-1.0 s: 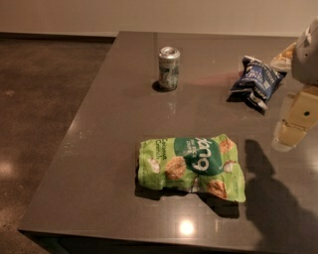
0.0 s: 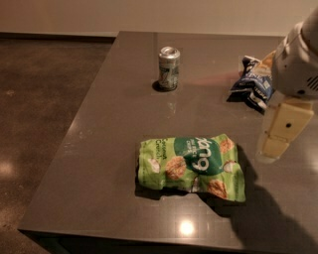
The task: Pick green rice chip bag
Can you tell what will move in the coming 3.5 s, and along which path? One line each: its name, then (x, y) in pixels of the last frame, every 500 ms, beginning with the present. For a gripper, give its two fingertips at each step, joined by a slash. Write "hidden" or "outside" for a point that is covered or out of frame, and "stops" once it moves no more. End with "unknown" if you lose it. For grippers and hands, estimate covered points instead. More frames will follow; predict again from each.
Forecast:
green rice chip bag: (192, 167) (192, 167) (192, 167) (192, 167) (191, 168) (191, 166) (188, 138) (184, 112)
robot gripper: (265, 159)/(254, 72) (233, 182)/(223, 96) (216, 194)/(206, 113) (205, 199)/(197, 128) (199, 191)/(195, 146) (199, 184)/(198, 147) (198, 155)/(199, 115) (196, 131)/(198, 86)

